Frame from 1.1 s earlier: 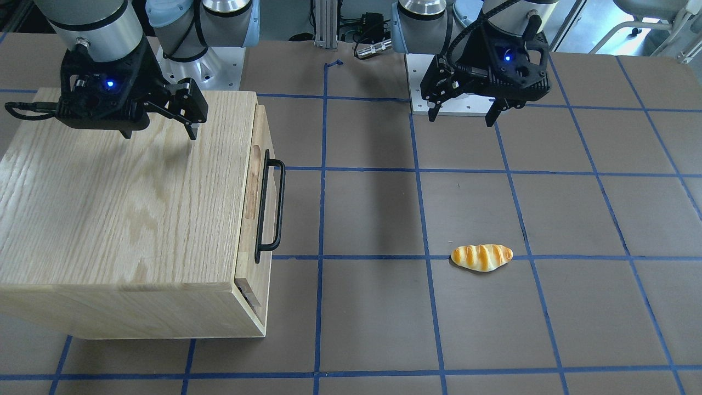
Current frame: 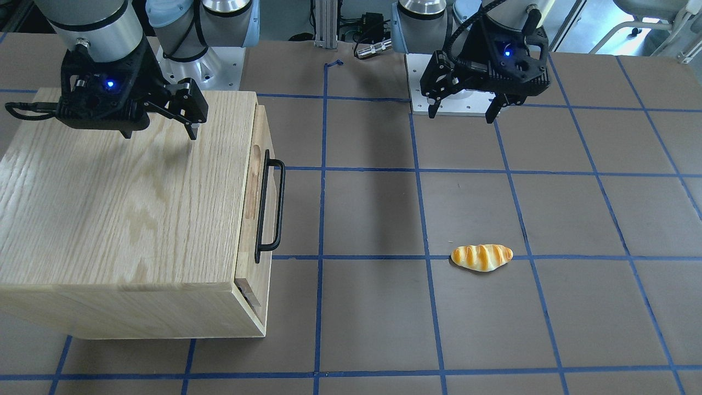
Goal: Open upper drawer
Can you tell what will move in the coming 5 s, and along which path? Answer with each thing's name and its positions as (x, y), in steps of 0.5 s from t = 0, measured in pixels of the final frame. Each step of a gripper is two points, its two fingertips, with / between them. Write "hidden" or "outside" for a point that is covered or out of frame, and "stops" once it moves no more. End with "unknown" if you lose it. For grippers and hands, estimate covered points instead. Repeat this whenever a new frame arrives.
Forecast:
wooden upper drawer with black handle: (175, 207) (175, 207) (175, 207) (175, 207) (175, 207) (175, 207) (175, 207) (178, 207) (183, 207) (231, 207) (279, 207)
robot's left gripper: (485, 120)/(433, 116) (484, 119)/(433, 117) (485, 122)/(433, 121) (484, 140)/(434, 142) (438, 159)/(389, 154) (356, 190)/(307, 176) (318, 211)/(270, 196) (317, 223)/(270, 209) (323, 226)/(277, 214) (365, 240)/(318, 232) (414, 250)/(370, 247)

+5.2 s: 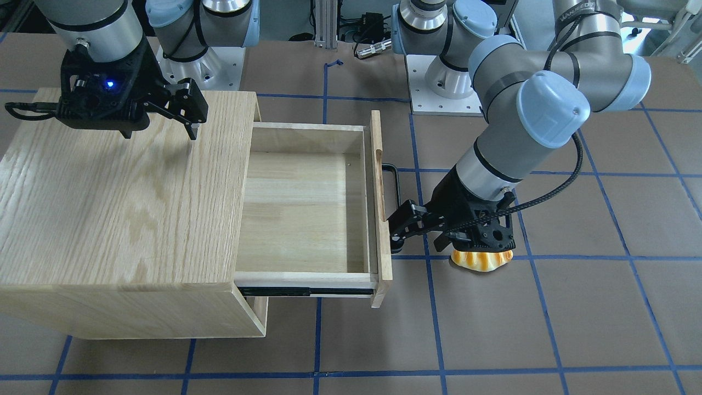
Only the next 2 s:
wooden upper drawer with black handle: (299, 207) (315, 207) (329, 207) stops
robot's left gripper: (433, 249)/(390, 248) (470, 236)/(427, 238) (492, 171)/(445, 175) (489, 131)/(439, 136) (492, 140)/(440, 145)

